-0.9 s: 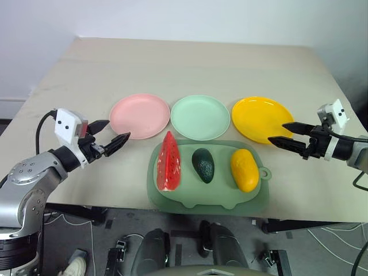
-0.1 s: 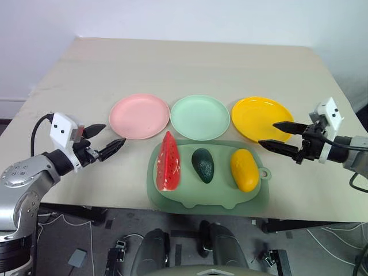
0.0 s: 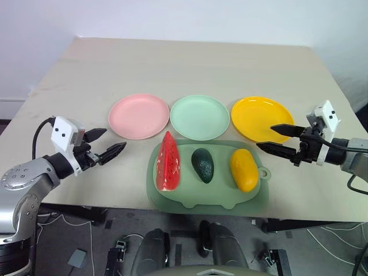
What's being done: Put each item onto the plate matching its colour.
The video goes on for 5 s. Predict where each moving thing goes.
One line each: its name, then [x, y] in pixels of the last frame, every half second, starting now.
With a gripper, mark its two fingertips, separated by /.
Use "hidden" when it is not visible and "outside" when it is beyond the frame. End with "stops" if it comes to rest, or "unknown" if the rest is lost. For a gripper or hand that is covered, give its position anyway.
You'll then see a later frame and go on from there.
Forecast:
yellow mango: [245, 170] [245, 170] [245, 170] [242, 161] [259, 111] [268, 118] [271, 121] [271, 121] [271, 121] [271, 121] hidden
dark green avocado: [203, 165] [203, 165] [203, 165] [203, 165] [203, 165] [203, 165] [203, 165] [203, 165] [203, 165] [206, 157] [213, 122]
left gripper: [108, 129]/[127, 142] [111, 130]/[130, 143] [114, 125]/[134, 138] [116, 124]/[135, 136] [114, 123]/[134, 136] [113, 124]/[133, 137] [116, 123]/[135, 136] [118, 121]/[137, 134] [126, 132]/[142, 148] [127, 138]/[143, 154] [125, 138]/[141, 154]
right gripper: [270, 128]/[256, 144] [269, 136]/[251, 149] [251, 158]/[237, 166] [242, 160]/[228, 166] [257, 112]/[244, 118] [269, 110]/[256, 111] [243, 126]/[230, 135] [215, 149]/[199, 162] [210, 158]/[195, 169] [206, 154]/[197, 161] [211, 122]/[204, 128]

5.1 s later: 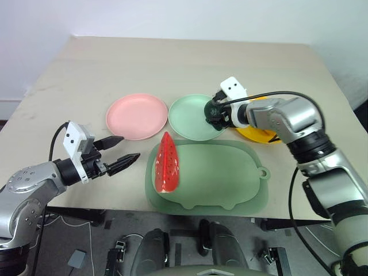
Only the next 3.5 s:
red watermelon slice: [168, 164] [168, 164] [168, 164] [167, 164] [166, 165] [165, 141] [133, 116] [133, 113]
left gripper: [124, 137]/[140, 154] [124, 137]/[140, 155] [144, 139]/[156, 155] [161, 148]/[169, 157] [173, 157]/[179, 160] [174, 134]/[179, 136] [138, 109]/[143, 110] [132, 101]/[139, 101]
right gripper: [212, 114]/[206, 120] [224, 105]/[210, 106] [225, 109]/[212, 110] [224, 112]/[211, 112] [222, 114]/[210, 114] [223, 114]/[211, 113] [223, 108]/[207, 120] [237, 118]/[220, 133]

